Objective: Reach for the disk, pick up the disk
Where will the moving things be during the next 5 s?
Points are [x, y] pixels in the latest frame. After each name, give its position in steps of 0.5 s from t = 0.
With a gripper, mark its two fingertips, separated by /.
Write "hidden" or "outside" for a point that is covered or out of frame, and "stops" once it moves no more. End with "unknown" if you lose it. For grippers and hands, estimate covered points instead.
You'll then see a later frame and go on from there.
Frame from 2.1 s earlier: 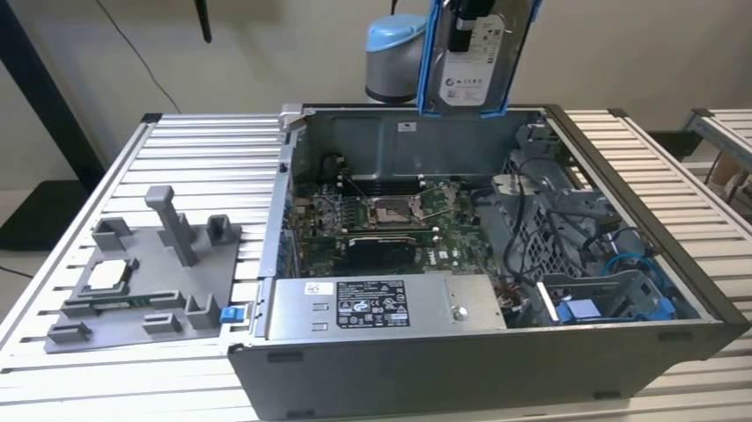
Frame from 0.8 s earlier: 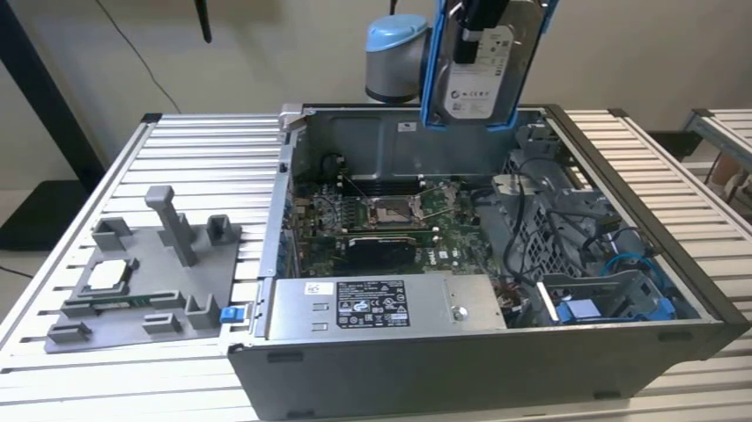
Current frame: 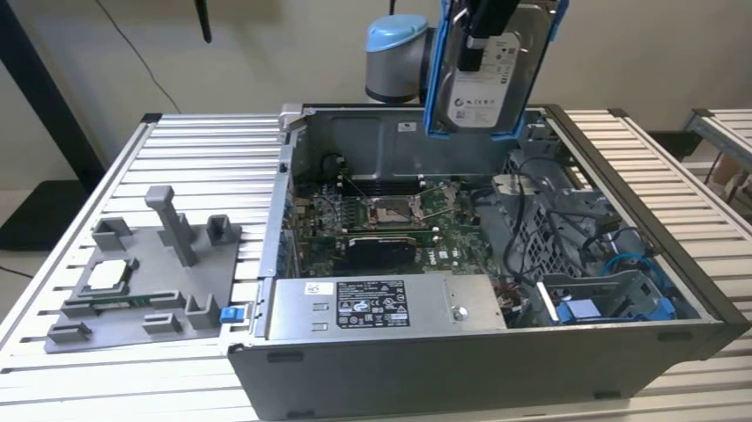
hard drive in blue caddy: [492, 68] [497, 74] [501, 80] [506, 86] [511, 93] [517, 102] [523, 109] [530, 117] [536, 126] [542, 132] [548, 141]
gripper: [461, 65]/[461, 65] [465, 70]/[465, 70] [468, 76]/[468, 76] [472, 82]/[472, 82] [475, 88]/[475, 88] [480, 96]/[480, 96] [484, 104]/[484, 104] [489, 113]/[489, 113] [495, 122]/[495, 122] [500, 131]/[500, 131] [504, 139]/[504, 139]

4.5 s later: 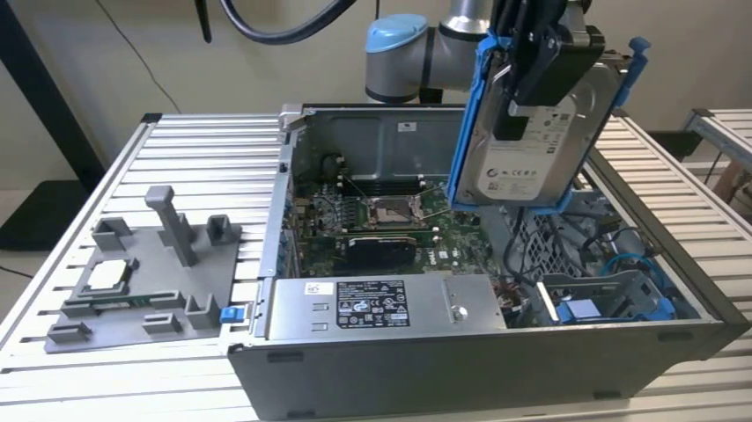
hard drive in blue caddy: [542, 132] [548, 141] [553, 148] [557, 153] [562, 158] [569, 163] [583, 165] [598, 167] [614, 167] [630, 168] [645, 169]
gripper: [500, 131]/[500, 131] [504, 139]/[504, 139] [508, 145]/[508, 145] [511, 150]/[511, 150] [514, 157]/[514, 157] [520, 161]/[520, 161] [534, 163]/[534, 163] [549, 164]/[549, 164] [565, 165]/[565, 165] [581, 166]/[581, 166] [598, 167]/[598, 167]

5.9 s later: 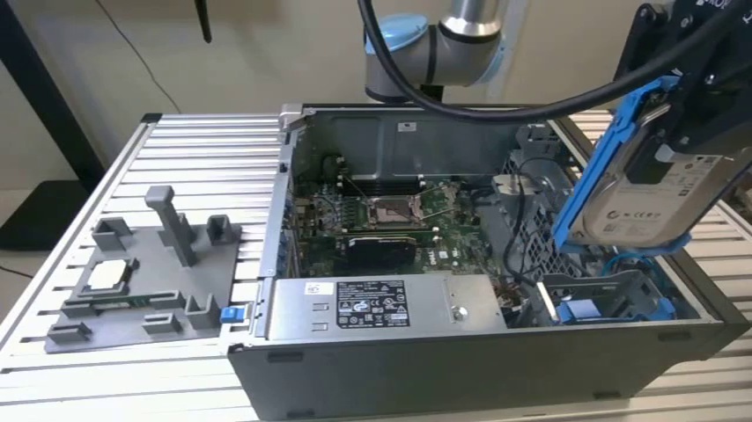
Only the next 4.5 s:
hard drive in blue caddy: [672, 171] [686, 173] [698, 175] [698, 178] [696, 182] [690, 189] [685, 195] [682, 198] [676, 199] [672, 200]
gripper: [628, 169]/[628, 169] [644, 171]/[644, 171] [657, 173]/[657, 173] [659, 176]/[659, 176] [656, 181]/[656, 181] [651, 188]/[651, 188] [647, 194]/[647, 194] [645, 196]/[645, 196] [641, 197]/[641, 197] [636, 198]/[636, 198]

